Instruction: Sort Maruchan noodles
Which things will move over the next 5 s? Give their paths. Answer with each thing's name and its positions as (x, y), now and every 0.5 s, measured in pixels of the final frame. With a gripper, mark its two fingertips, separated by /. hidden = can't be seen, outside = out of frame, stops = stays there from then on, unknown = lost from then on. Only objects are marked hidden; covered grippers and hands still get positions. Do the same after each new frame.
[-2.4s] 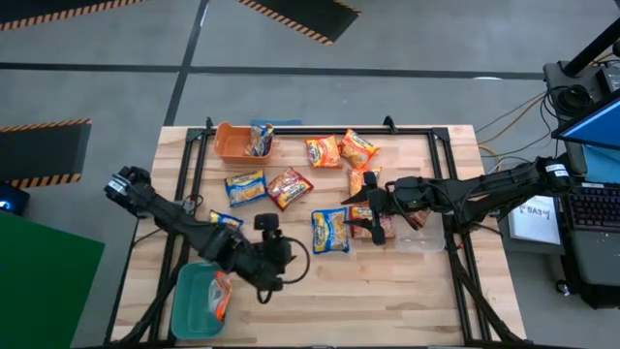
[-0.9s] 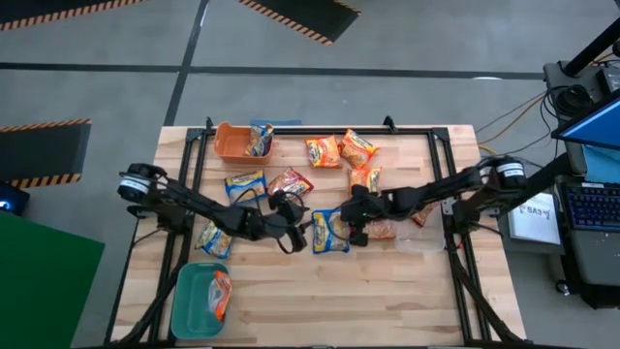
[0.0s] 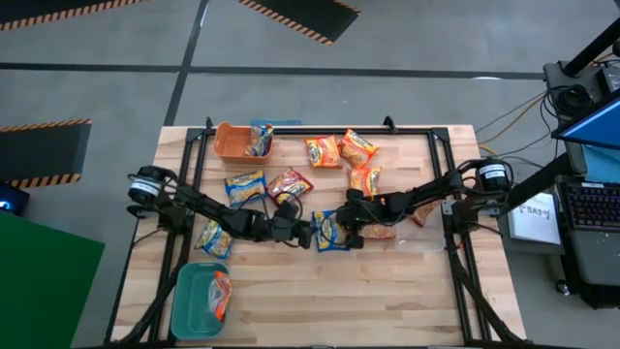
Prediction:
blue noodle packet: (331, 231) (331, 231) (332, 231) (333, 231) (333, 231) (330, 230) (309, 201) (266, 147) (238, 130) (239, 137) (245, 141)
robot's left gripper: (311, 224)/(318, 228) (310, 226)/(318, 228) (313, 230)/(322, 230) (321, 231)/(330, 232) (324, 231)/(326, 232) (326, 232)/(326, 232) (310, 205)/(310, 205) (262, 142)/(262, 142) (237, 125)/(237, 125) (242, 129)/(242, 129) (242, 135)/(242, 135)
robot's right gripper: (339, 222)/(339, 222) (339, 222)/(339, 222) (339, 222)/(339, 222) (339, 222)/(339, 222) (338, 221)/(338, 221) (342, 213)/(342, 213) (351, 191)/(351, 191) (358, 181)/(358, 181) stops

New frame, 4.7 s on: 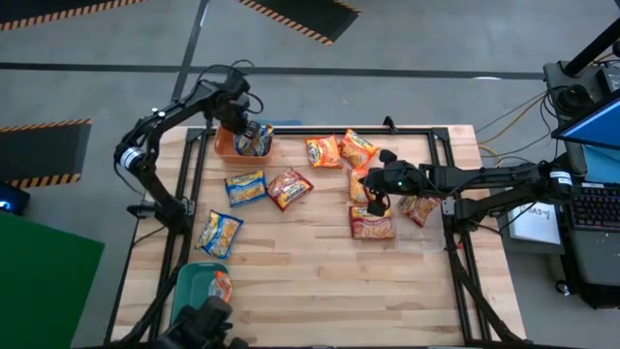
blue noodle packet: (244, 140) (245, 142) (246, 139) (244, 139) (237, 138) (226, 137) stops
robot's left gripper: (242, 133)/(242, 133) (241, 135)/(242, 135) (237, 125)/(245, 129) (241, 123)/(248, 126) (244, 133)/(248, 134) (219, 124)/(222, 126) (219, 127)/(223, 130) (218, 118)/(222, 120) (219, 133)/(222, 135) (218, 127)/(222, 130) (240, 135)/(247, 140)

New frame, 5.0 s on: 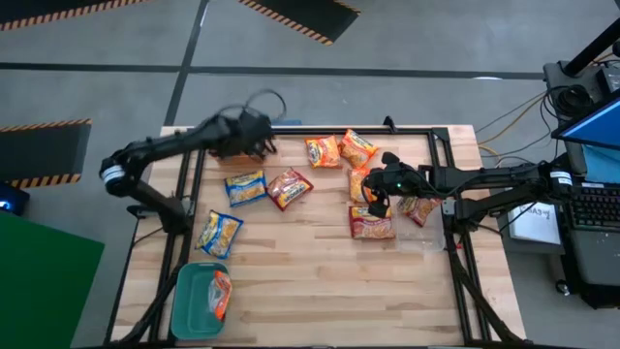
orange noodle packet: (324, 152) (324, 152) (324, 152) (324, 152) (324, 152) (324, 154) (324, 160) (324, 166) (319, 203) (318, 219) (319, 222)
dark red noodle packet: (290, 188) (290, 188) (290, 188) (290, 188) (290, 188) (290, 188) (290, 188) (290, 188) (285, 199) stops
robot's left gripper: (240, 135)/(247, 140) (298, 216)/(299, 225) (299, 201)/(299, 207) (295, 187)/(295, 189) (289, 200)/(289, 203) (280, 198)/(280, 200) (279, 196)/(280, 199) (280, 196)/(280, 198) (285, 193)/(286, 196) (290, 190)/(290, 193) (302, 198)/(303, 200)
robot's right gripper: (361, 183)/(361, 183) (361, 185)/(361, 185) (349, 190)/(349, 190) (339, 162)/(339, 162) (333, 163)/(334, 163) (318, 159)/(325, 154) (317, 168)/(321, 160) (321, 163)/(321, 163) (318, 222)/(319, 221) (325, 234)/(325, 225) (330, 239)/(328, 233)

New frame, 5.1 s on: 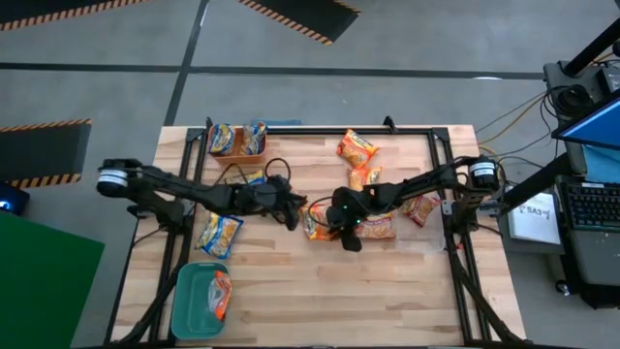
orange noodle packet: (320, 222) (321, 221) (319, 221) (321, 221) (322, 220) (323, 219) (327, 220) (324, 217) (303, 222) (271, 266) (247, 289)
robot's left gripper: (306, 199)/(307, 200) (314, 213)/(316, 215) (301, 218)/(310, 222) (303, 215)/(314, 220) (307, 214)/(315, 217) (310, 214)/(312, 215) (321, 214)/(322, 216) (317, 210)/(318, 212) (293, 217)/(294, 219) (267, 251)/(268, 253) (238, 276)/(240, 278)
robot's right gripper: (329, 238)/(328, 234) (331, 233)/(331, 232) (331, 233)/(331, 232) (331, 233)/(331, 232) (331, 233)/(331, 232) (334, 229)/(334, 229) (338, 216)/(338, 216) (350, 198)/(350, 198) stops

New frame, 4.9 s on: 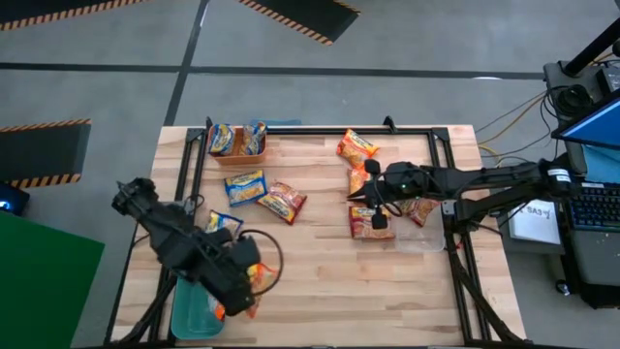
orange noodle packet: (252, 288) (227, 294) (203, 301) (200, 300) (209, 297) (212, 296) (207, 292) (202, 288) stops
robot's left gripper: (246, 274)/(247, 277) (185, 282)/(187, 284) (182, 288)/(184, 290) (193, 281)/(195, 282) (209, 280)/(211, 282) (209, 278)/(218, 285) (241, 267)/(249, 280) (301, 247)/(300, 264) (285, 188)/(288, 195) (313, 214)/(314, 216) (281, 197)/(282, 199)

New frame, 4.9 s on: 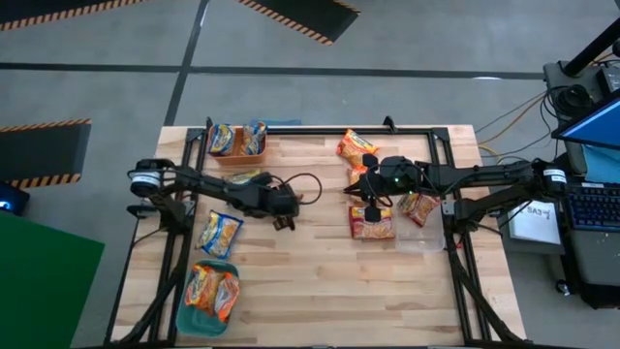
dark red noodle packet: (280, 202) (311, 220) (329, 231) (329, 231) (329, 231) (325, 226) (323, 223) (322, 220) (321, 217) stops
robot's left gripper: (279, 196)/(280, 198) (314, 217)/(315, 219) (312, 207)/(312, 210) (311, 220)/(310, 222) (312, 222)/(311, 225) (300, 206)/(300, 208) (302, 213)/(302, 215) (314, 222)/(314, 224) (311, 219)/(310, 221) stops
robot's right gripper: (344, 192)/(344, 191) (344, 192)/(344, 191) (345, 190)/(345, 189) (341, 178)/(341, 178) (341, 176)/(341, 176) (347, 170)/(348, 169) (334, 181)/(337, 179) (340, 210)/(346, 205) (334, 218)/(342, 211) (322, 219)/(330, 210) (317, 217)/(323, 211)

